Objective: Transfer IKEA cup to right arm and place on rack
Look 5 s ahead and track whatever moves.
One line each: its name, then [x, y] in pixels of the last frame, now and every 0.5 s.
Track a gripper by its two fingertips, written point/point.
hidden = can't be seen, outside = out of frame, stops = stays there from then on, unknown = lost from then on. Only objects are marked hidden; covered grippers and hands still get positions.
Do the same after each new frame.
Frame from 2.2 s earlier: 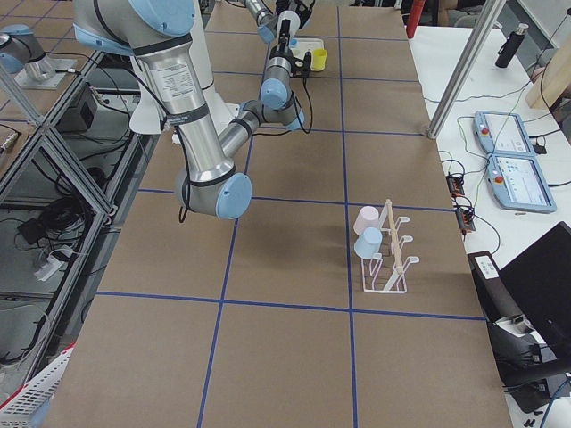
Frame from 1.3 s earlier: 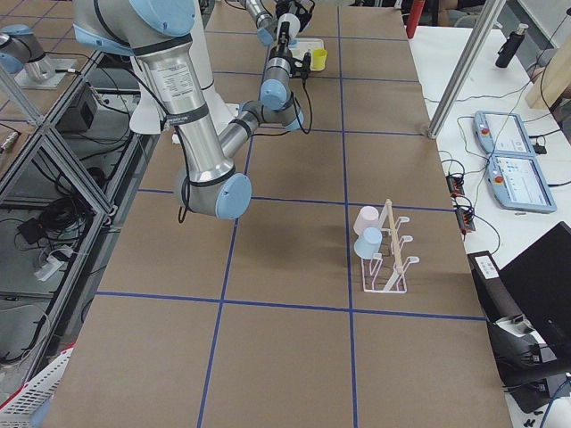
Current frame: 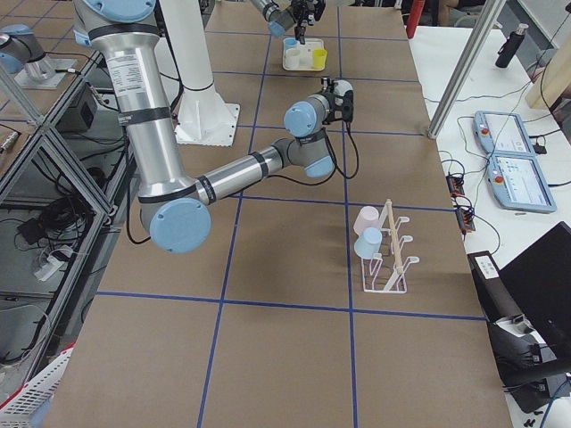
grey cup: [341, 90] [356, 146] [370, 202] [372, 223] [370, 234] [367, 245] [368, 248] [370, 249] [371, 251] [372, 255] [373, 260]
robot's left gripper: [301, 45]/[308, 27] [318, 47]/[325, 33] [333, 40]/[337, 34] [337, 38]/[341, 35] [337, 38]/[341, 35] [337, 38]/[341, 35] [337, 38]/[341, 35] [337, 38]/[341, 35] [337, 37]/[341, 34] [337, 37]/[341, 34] [341, 28]/[345, 26]
robot's right gripper: [335, 83]/[334, 103] [359, 142]/[360, 163] [363, 195]/[369, 216] [363, 222]/[369, 243] [372, 237]/[377, 259] [373, 242]/[378, 263] [374, 243]/[379, 264] [377, 243]/[382, 263] [377, 244]/[382, 264] [377, 244]/[382, 265] [378, 236]/[385, 264]

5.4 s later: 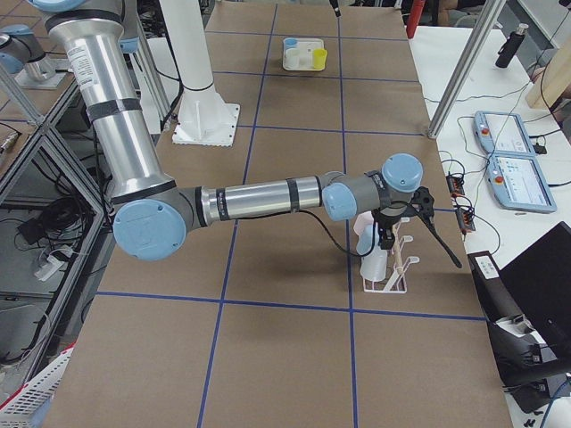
light blue cup: [290, 46] [290, 46] [290, 46] [290, 46] [291, 46] [301, 39] [313, 31] [323, 23] [311, 22] [300, 20] [297, 17]
robot's left gripper: [334, 17]/[335, 19] [311, 18]/[311, 23] [295, 32]/[294, 37] [289, 41]/[289, 45] [287, 46]/[287, 46] [297, 30]/[297, 30] [307, 26]/[307, 26] [317, 24]/[317, 24] [306, 32]/[306, 32] [292, 29]/[293, 28] [286, 26]/[286, 25]
robot's right gripper: [377, 215]/[381, 244] [357, 190]/[358, 218] [345, 179]/[346, 207] [341, 180]/[343, 208] [339, 180]/[341, 207] [337, 166]/[340, 192] [340, 129]/[341, 153] [334, 92]/[332, 118] [314, 54]/[312, 81] [298, 32]/[296, 57] [298, 16]/[295, 40]

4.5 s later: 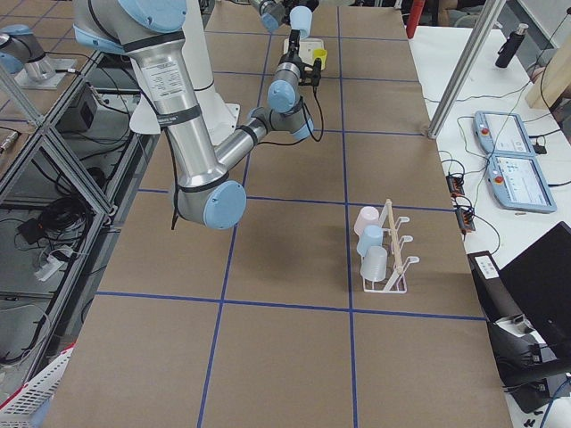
light blue cup: [301, 21] [297, 18] [294, 15] [294, 18] [297, 23] [326, 61] [356, 98] [388, 133] [407, 159] [411, 177] [414, 194]
robot's left gripper: [294, 29]/[294, 29] [286, 26]/[286, 25] [285, 26]/[285, 25] [285, 27]/[286, 26] [283, 28]/[288, 21] [302, 39]/[315, 19] [321, 52]/[331, 38] [339, 39]/[348, 34] [349, 23]/[355, 23] stops
robot's right gripper: [298, 34]/[296, 59] [298, 16]/[295, 41] [296, 13]/[293, 37] [295, 13]/[292, 35] [295, 17]/[292, 34] [309, 42]/[309, 59] [349, 89]/[351, 107] [385, 125]/[390, 142] [416, 160]/[423, 177] [426, 184]/[430, 203] [421, 190]/[425, 209]

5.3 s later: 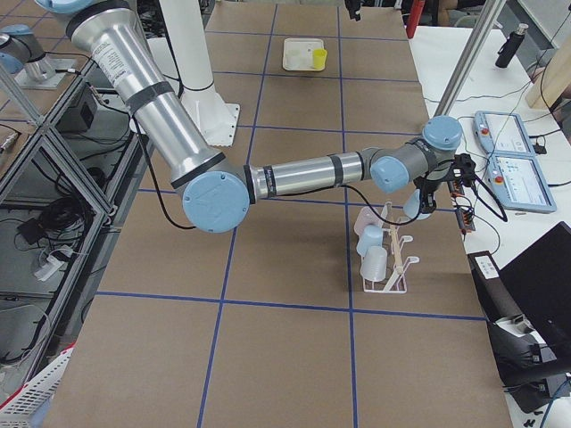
light blue cup: [417, 204] [411, 210] [406, 215] [405, 219] [404, 222] [402, 227] stops
cream cup: [293, 58] [293, 58] [293, 58] [293, 58] [293, 58] [293, 58] [293, 58] [293, 58] [293, 58] [295, 55] [300, 48]
robot's left gripper: [349, 21]/[354, 22] [349, 20]/[354, 21] [349, 20]/[354, 21] [349, 20]/[354, 21] [349, 20]/[354, 21] [340, 20]/[345, 22] [317, 21]/[320, 25] [298, 34]/[300, 40] [292, 43]/[293, 50] [290, 50]/[291, 53] [290, 52]/[290, 53]
robot's right gripper: [419, 192]/[422, 210] [414, 197]/[417, 215] [407, 204]/[410, 222] [405, 207]/[408, 224] [404, 204]/[409, 226] [406, 195]/[412, 220] [402, 172]/[405, 198] [392, 162]/[395, 188] [390, 163]/[392, 188] stops

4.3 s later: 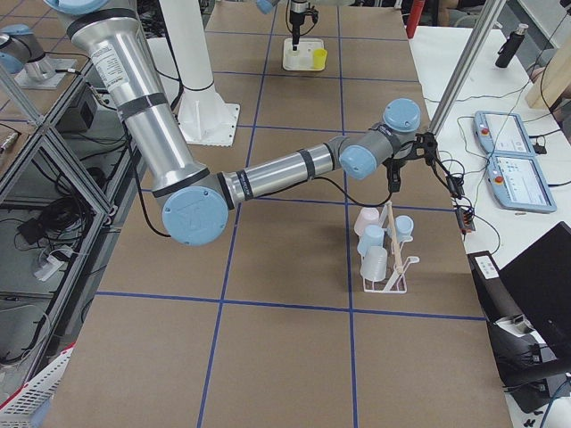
cream cup: [293, 58] [298, 51] [303, 43] [308, 36] [308, 30] [308, 25] [307, 18] [304, 10] [299, 7] [294, 10] [292, 11]
robot's left gripper: [291, 47]/[292, 53] [290, 52]/[290, 55] [292, 42]/[292, 42] [304, 30]/[304, 30] [308, 33]/[308, 33] [304, 28]/[304, 27] [298, 17]/[298, 17] [296, 11]/[296, 10] [290, 10]/[290, 10] [284, 14]/[284, 14] [282, 15]/[283, 15]
robot's right gripper: [389, 163]/[391, 188] [388, 163]/[390, 188] [389, 151]/[391, 175] [381, 111]/[377, 136] [350, 71]/[344, 96] [311, 33]/[305, 57] [288, 14]/[282, 37] [291, 4]/[285, 27] stops

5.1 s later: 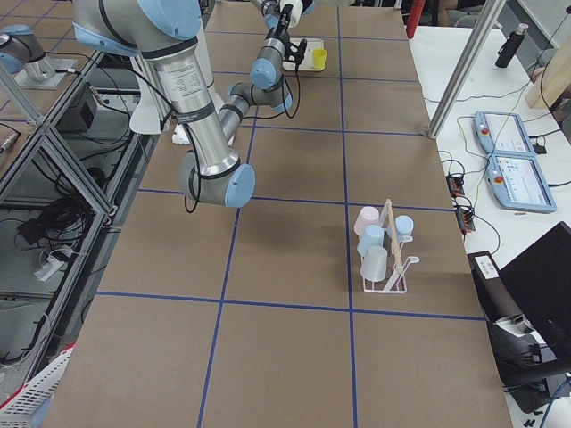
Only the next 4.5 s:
cream cup: [291, 12] [307, 23] [326, 35] [372, 81] [415, 134] [423, 170] [424, 202] [425, 232] [416, 237] [409, 242]
robot's left gripper: [282, 16]/[283, 15] [280, 21]/[291, 6] [300, 43]/[309, 25] [313, 58]/[322, 45] [322, 65]/[329, 53] stops
robot's right gripper: [291, 6]/[287, 22] [293, 9]/[290, 25] [325, 30]/[321, 49] [370, 69]/[369, 88] [410, 123]/[413, 140] [442, 180]/[450, 198] [435, 213]/[443, 232] [425, 218]/[433, 238] [415, 223]/[422, 243] [412, 227]/[418, 247]

